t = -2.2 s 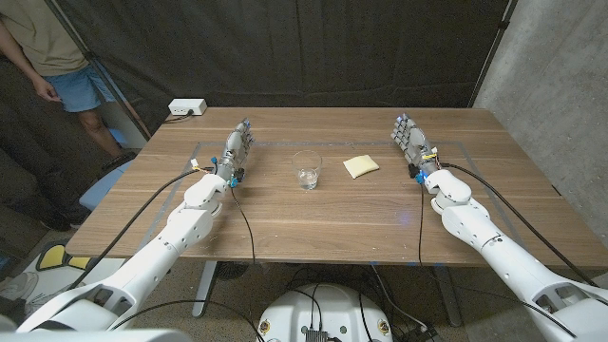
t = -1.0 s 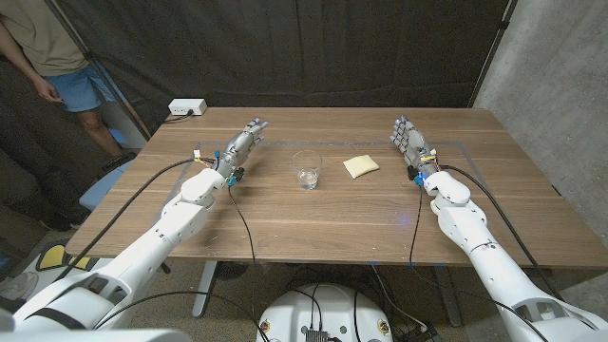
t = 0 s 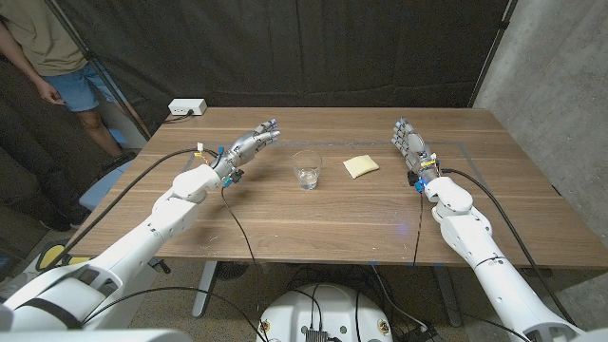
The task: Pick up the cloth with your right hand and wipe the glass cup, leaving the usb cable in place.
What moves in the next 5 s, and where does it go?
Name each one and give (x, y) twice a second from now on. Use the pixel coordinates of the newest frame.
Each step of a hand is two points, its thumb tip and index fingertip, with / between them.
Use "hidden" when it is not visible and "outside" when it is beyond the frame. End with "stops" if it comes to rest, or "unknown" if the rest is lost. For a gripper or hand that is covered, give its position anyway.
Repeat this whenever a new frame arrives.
left robot hand: (278, 133)/(275, 121) (285, 142)/(281, 123) (291, 151)/(288, 127) (296, 160)/(297, 132) (301, 167)/(303, 137) (303, 173)/(305, 141) (301, 176)/(309, 146) (303, 175)/(314, 146) (306, 175)/(317, 149) (309, 173)/(318, 149) (311, 170)/(317, 147)
right robot hand: (397, 124)/(402, 119) (394, 127)/(396, 120) (391, 129)/(390, 122) (389, 131)/(386, 123) (389, 132)/(386, 123) (389, 132)/(386, 123) (389, 131)/(386, 123) (389, 131)/(386, 123) (389, 131)/(386, 123) (383, 130)/(384, 123) (377, 129)/(381, 123)

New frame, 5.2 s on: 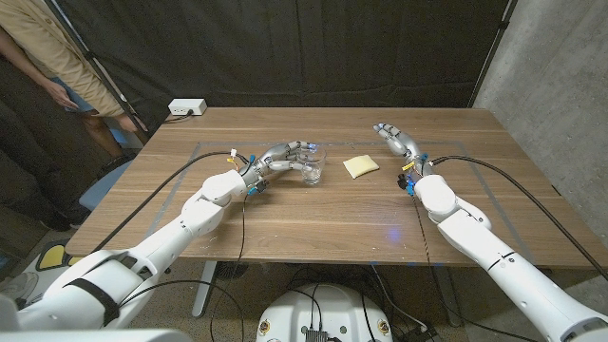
right robot hand: (374, 128)/(380, 123) (360, 135)/(370, 126) (349, 143)/(361, 132) (344, 152)/(355, 137) (342, 159)/(351, 142) (342, 162)/(351, 145) (345, 166)/(354, 150) (348, 170)/(357, 155) (352, 170)/(360, 159) (356, 169)/(361, 161) (358, 164)/(363, 157)

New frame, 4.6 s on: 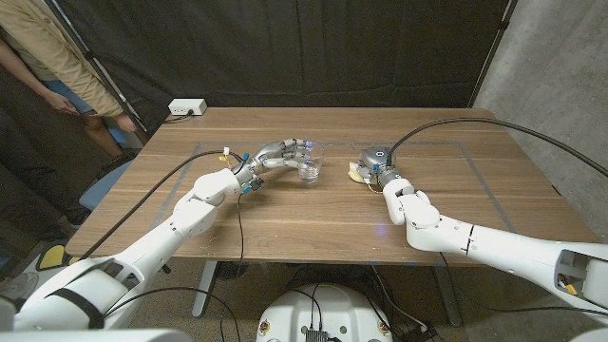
clear glass cup: (309, 162) (309, 162) (310, 161) (310, 160) (311, 157) (313, 156) (316, 156) (318, 156) stops
pale yellow cloth: (363, 171) (363, 167) (364, 163) (362, 160) (359, 158) (355, 156) (352, 152) (347, 149) stops
left robot hand: (307, 166)/(313, 144) (307, 165)/(313, 144) (308, 164)/(313, 143) (308, 163)/(313, 141) (309, 161)/(314, 139) (310, 159)/(315, 137) (313, 160)/(318, 138) (314, 160)/(320, 138) stops
right robot hand: (356, 168)/(361, 161) (359, 163)/(363, 156) (361, 158)/(365, 150) (362, 154)/(366, 147) (361, 152)/(363, 146) (359, 151)/(360, 145) (357, 147)/(358, 143) (354, 145)/(353, 140) stops

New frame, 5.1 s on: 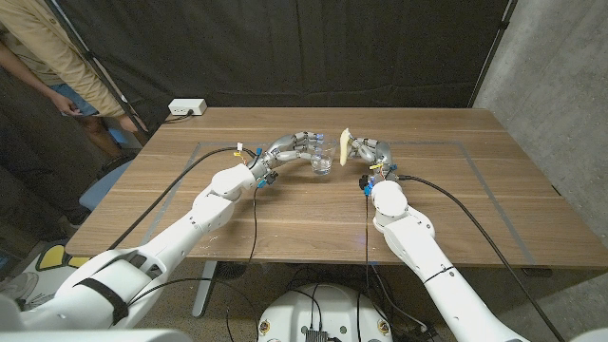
clear glass cup: (322, 155) (323, 151) (324, 146) (324, 147) (325, 149) (325, 151) (326, 152) (326, 149) stops
pale yellow cloth: (345, 146) (347, 155) (348, 167) (346, 160) (342, 151) (338, 141) (336, 135) (340, 135) (342, 140) (341, 149) (344, 151)
left robot hand: (319, 158)/(323, 137) (320, 155)/(324, 133) (320, 150)/(323, 128) (321, 150)/(323, 129) (322, 152)/(324, 131) (322, 154)/(324, 133) (323, 154)/(325, 134) (323, 151)/(325, 131) stops
right robot hand: (352, 143)/(351, 139) (354, 153)/(353, 149) (355, 166)/(355, 162) (353, 160)/(352, 154) (350, 150)/(348, 144) (346, 140)/(343, 133) (344, 134)/(340, 126) (348, 134)/(345, 127) (350, 140)/(347, 134) (349, 149)/(348, 144) (353, 151)/(351, 144)

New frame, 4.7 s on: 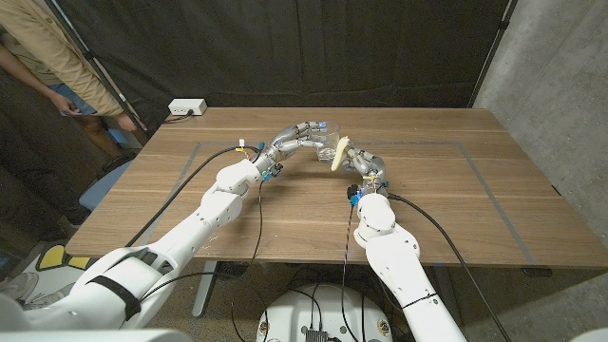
clear glass cup: (326, 143) (326, 146) (322, 149) (316, 151) (308, 155) (304, 158) stops
pale yellow cloth: (340, 153) (346, 151) (353, 144) (360, 138) (365, 137) (366, 142) (363, 150) (362, 156) (361, 161) (359, 166) (359, 166)
left robot hand: (323, 145)/(326, 124) (323, 149)/(326, 128) (318, 151)/(322, 131) (313, 154)/(316, 133) (307, 158)/(310, 138) (303, 161)/(306, 141) (299, 161)/(305, 142) (298, 162)/(305, 143) (298, 163)/(306, 144) (301, 163)/(306, 143) (308, 157)/(302, 137)
right robot hand: (349, 153)/(348, 147) (355, 150)/(353, 143) (362, 144)/(359, 135) (368, 139)/(365, 129) (373, 139)/(371, 129) (373, 143)/(369, 133) (367, 151)/(363, 141) (364, 156)/(361, 146) (361, 158)/(360, 148) (354, 157)/(358, 144) (349, 156)/(355, 142)

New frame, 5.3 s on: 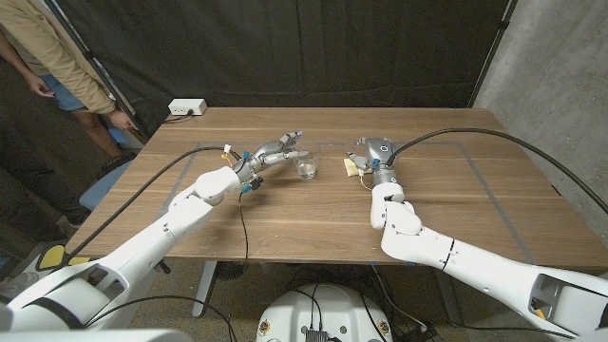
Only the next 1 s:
left robot hand: (308, 153)/(301, 133) (299, 140)/(295, 123) (292, 131)/(290, 117)
right robot hand: (348, 154)/(354, 142) (344, 137)/(352, 130) (350, 128)/(356, 125)

